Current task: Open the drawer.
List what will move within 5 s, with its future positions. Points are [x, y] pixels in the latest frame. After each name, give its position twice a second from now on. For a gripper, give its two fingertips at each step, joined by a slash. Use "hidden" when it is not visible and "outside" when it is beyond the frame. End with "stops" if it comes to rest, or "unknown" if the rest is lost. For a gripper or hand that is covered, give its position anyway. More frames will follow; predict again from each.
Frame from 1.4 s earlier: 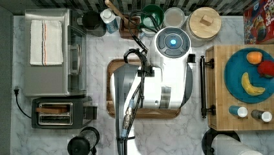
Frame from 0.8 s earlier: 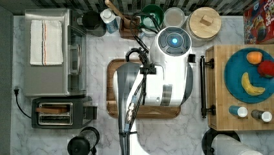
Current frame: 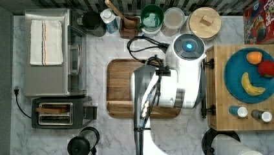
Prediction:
wooden drawer with black handle: [237, 87] [237, 87] [237, 87] [237, 87] [237, 87] [237, 87] [237, 87] [237, 87] [235, 87] [231, 87] [216, 88]
gripper: [181, 76]/[160, 72] [201, 72]/[180, 71] [213, 77]/[193, 76] [215, 77]/[195, 76] [213, 78]/[194, 79] [208, 78]/[190, 78] [208, 78]/[190, 78] [208, 85]/[190, 84] [207, 85]/[190, 83] [202, 83]/[185, 80] [184, 78]/[168, 74]

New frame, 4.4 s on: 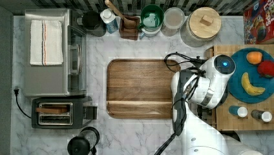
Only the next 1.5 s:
wooden drawer with black handle: [234, 87] [219, 88] [203, 88] [195, 88]
bag of potato chips: hidden [218, 76] [204, 76] [196, 76]
cream-colored wrapped stick: hidden [217, 99] [203, 99] [195, 99]
gripper: [203, 84]/[186, 81] [189, 79]/[172, 74] [169, 76]/[152, 74] [161, 77]/[144, 75]

